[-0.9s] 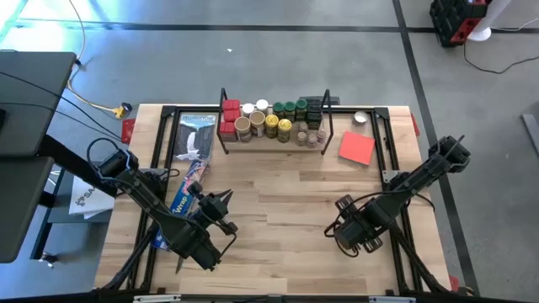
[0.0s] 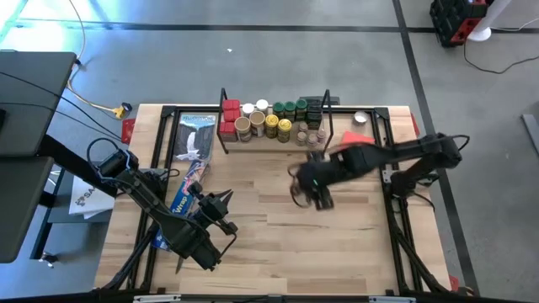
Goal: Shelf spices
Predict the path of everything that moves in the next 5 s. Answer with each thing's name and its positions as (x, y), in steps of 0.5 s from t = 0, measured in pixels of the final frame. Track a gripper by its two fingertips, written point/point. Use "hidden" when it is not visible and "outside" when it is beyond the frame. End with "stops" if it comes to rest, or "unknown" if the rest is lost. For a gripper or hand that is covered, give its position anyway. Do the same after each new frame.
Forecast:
robot's left gripper: (232, 189)/(233, 190) (231, 189)/(232, 191) (231, 189)/(232, 191) (231, 190)/(232, 192) (231, 191)/(232, 192) (231, 191)/(232, 192) (237, 190)/(237, 190) (294, 190)/(294, 190) (271, 143)/(271, 143) (208, 137)/(208, 137) (205, 150)/(205, 150)
robot's right gripper: (308, 193)/(306, 181) (292, 150)/(291, 139) (294, 138)/(295, 127) (293, 133)/(295, 121) (292, 133)/(294, 120) (291, 126)/(292, 112) (317, 145)/(317, 128) (344, 168)/(344, 153) (347, 173)/(346, 159) (341, 172)/(339, 158) (338, 180)/(336, 166)

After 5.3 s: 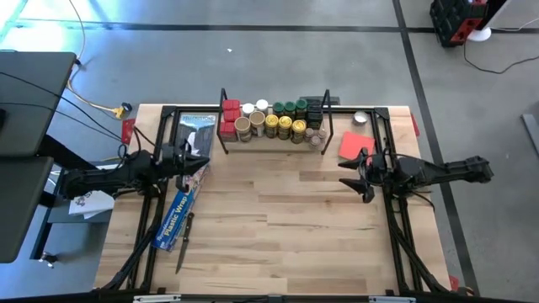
robot's left gripper: (209, 160)/(209, 160) (210, 158)/(210, 158) (211, 159)/(211, 159) (211, 159)/(211, 159) (212, 160)/(212, 160) (212, 160)/(212, 160) (212, 160)/(212, 160) (213, 165)/(213, 165) (213, 172)/(213, 172) stops

